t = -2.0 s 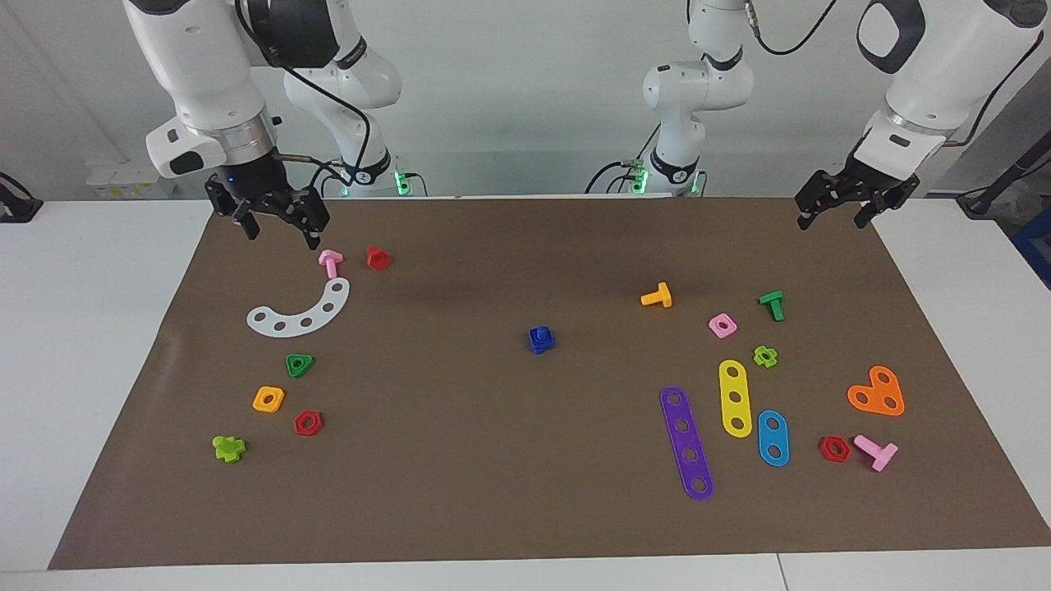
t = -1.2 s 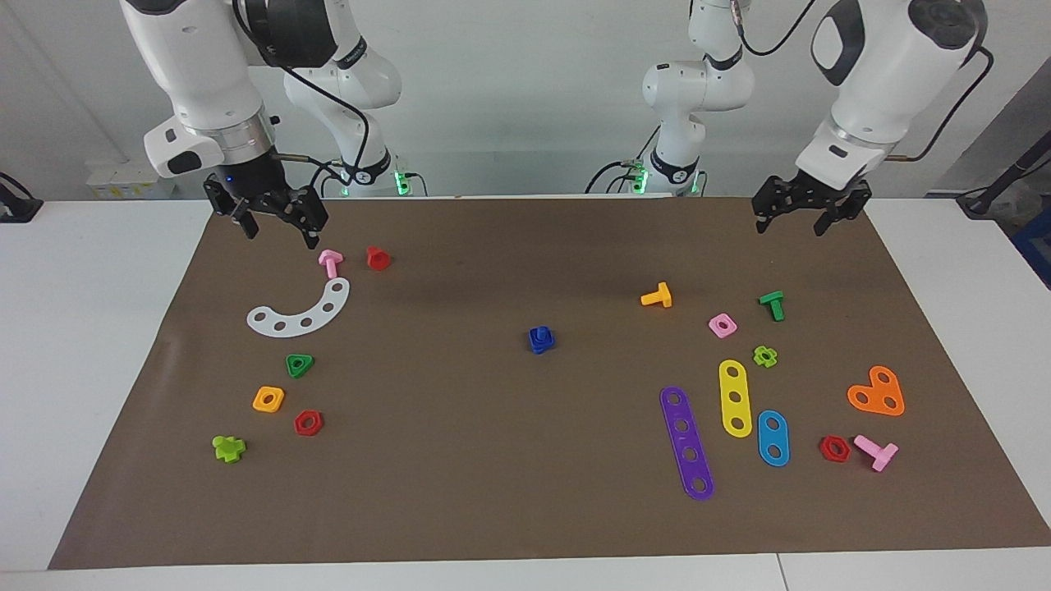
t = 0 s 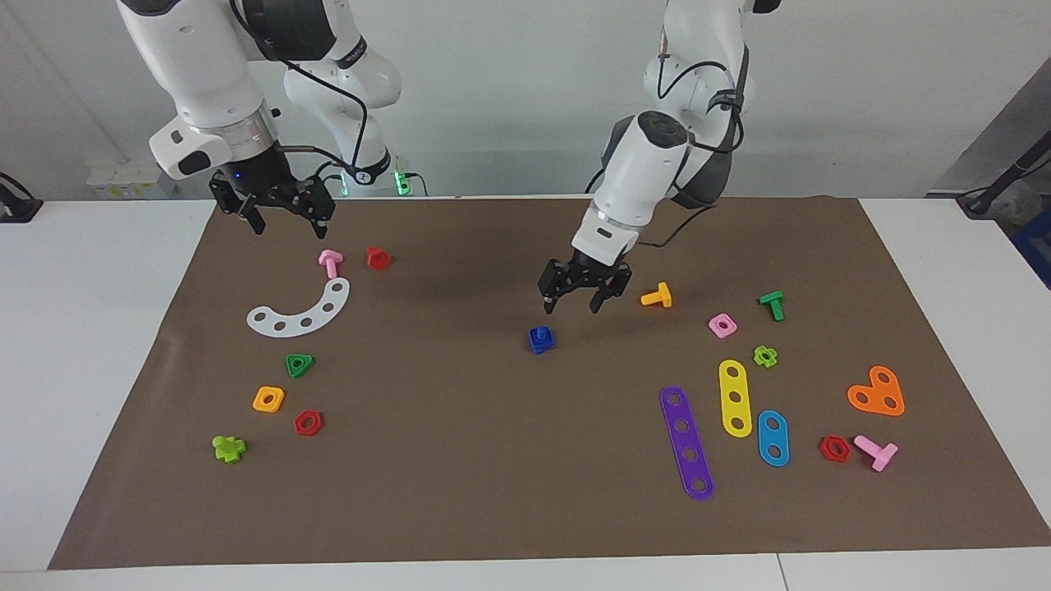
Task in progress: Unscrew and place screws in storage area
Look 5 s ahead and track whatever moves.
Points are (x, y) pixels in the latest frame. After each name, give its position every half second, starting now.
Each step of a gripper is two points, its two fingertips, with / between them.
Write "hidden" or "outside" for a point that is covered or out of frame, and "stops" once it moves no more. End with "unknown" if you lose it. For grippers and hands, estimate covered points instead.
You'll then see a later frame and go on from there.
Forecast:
blue square nut: (540, 337) (540, 337) (540, 337) (540, 337) (540, 337) (542, 337) (553, 337) (615, 344) (655, 335) (673, 332) (673, 332)
robot's left gripper: (550, 310)/(592, 309) (515, 342)/(553, 340) (528, 341)/(566, 338) (526, 339)/(559, 337) (526, 338)/(554, 337) (528, 339)/(549, 338) (534, 333)/(557, 332) (623, 352)/(646, 351) (662, 337)/(684, 339) (666, 324)/(707, 330) (754, 278)/(802, 285)
robot's right gripper: (263, 230)/(320, 234) (263, 229)/(320, 234) (263, 229)/(320, 233) (263, 229)/(320, 233) (263, 229)/(320, 233) (263, 229)/(320, 233) (264, 229)/(321, 233) (290, 237)/(348, 240) (384, 259)/(438, 262) (493, 291)/(539, 294) (515, 319)/(557, 321)

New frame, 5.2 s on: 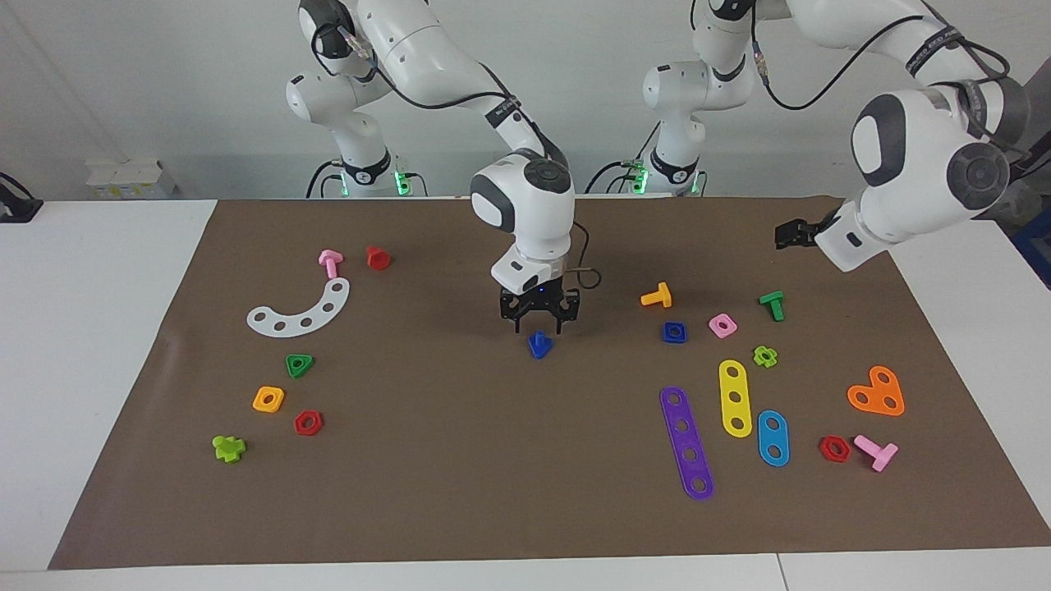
blue triangular-head screw: (540, 345) (540, 345) (538, 346) (509, 352) (420, 362) (355, 369) stops
robot's left gripper: (781, 243)/(830, 248) (808, 182)/(863, 184) (827, 221)/(886, 220) (821, 231)/(878, 230) (837, 203)/(898, 201) (844, 223)/(906, 222) (825, 224)/(883, 223) stops
robot's right gripper: (518, 330)/(556, 332) (524, 336)/(551, 337) (529, 338)/(545, 339) (509, 347)/(519, 348) (390, 355)/(400, 357) (339, 363)/(348, 365) (329, 360)/(350, 364) (291, 328)/(340, 338) (265, 262)/(317, 269) (257, 234)/(310, 240) (247, 213)/(303, 218)

